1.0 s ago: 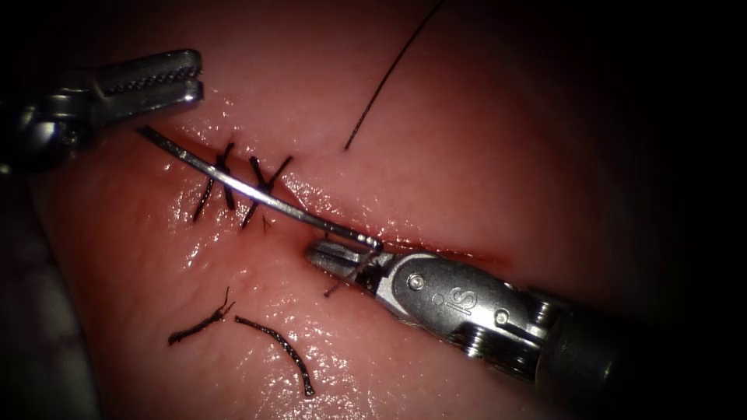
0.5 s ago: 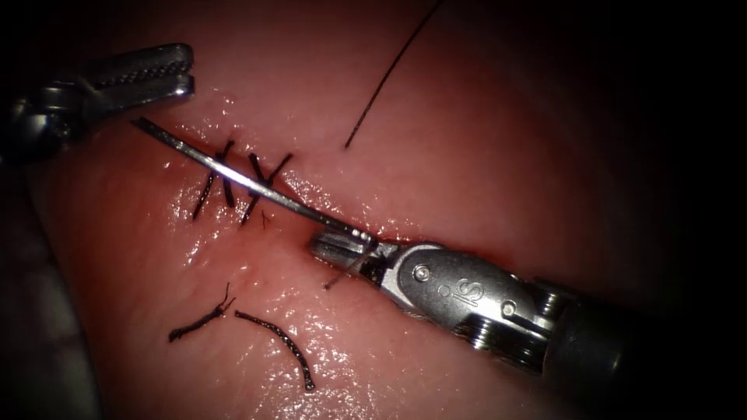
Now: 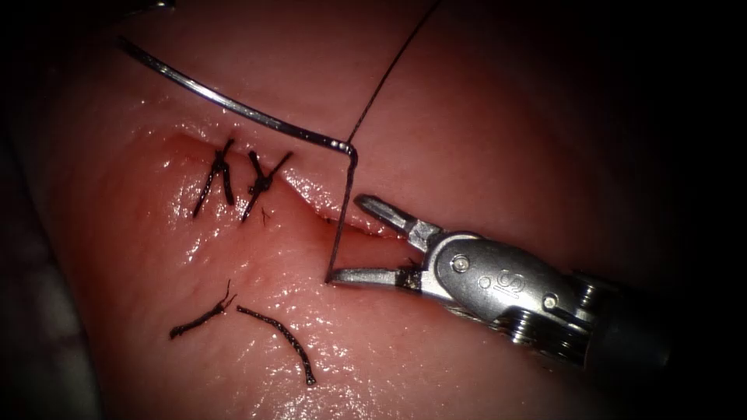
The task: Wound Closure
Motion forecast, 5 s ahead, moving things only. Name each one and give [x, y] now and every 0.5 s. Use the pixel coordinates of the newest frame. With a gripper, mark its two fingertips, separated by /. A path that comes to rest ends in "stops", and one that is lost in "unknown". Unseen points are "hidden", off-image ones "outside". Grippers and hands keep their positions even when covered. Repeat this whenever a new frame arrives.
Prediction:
curved metal suture needle: [232, 104] [246, 58] [243, 45] [233, 60] [226, 94] [167, 154] [145, 139] [122, 74] [107, 52] stops
long black suture thread: [349, 175] [340, 167] [334, 165] [329, 179] [306, 225] [273, 267] [274, 272] [254, 252] [224, 231] [221, 227] [226, 223]
left gripper: [170, 0]/[174, 6] outside outside outside outside [98, 26]/[102, 52] outside outside outside outside outside
right gripper: [357, 199]/[329, 276] [347, 228]/[322, 307] [330, 238]/[305, 300] [277, 291]/[272, 304] [190, 360]/[184, 375] outside [144, 385]/[138, 418] [290, 351]/[271, 418] [389, 290]/[369, 374] [378, 228]/[362, 304] [353, 249]/[344, 292]

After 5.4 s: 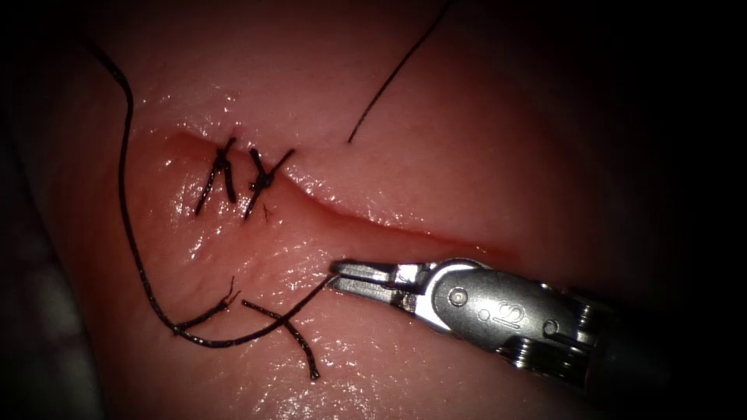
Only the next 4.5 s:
curved metal suture needle: [105, 58] [112, 57] [130, 47] [144, 43] [142, 52] [133, 53] [124, 55] stops
long black suture thread: [230, 219] [214, 244] [205, 260] [210, 264] [209, 268] [205, 268] [200, 268] stops
right gripper: [333, 266]/[330, 282] [290, 370]/[288, 385] outside outside outside outside [335, 336]/[329, 418] [328, 316]/[323, 383] [316, 283]/[312, 322] [309, 264]/[306, 286]

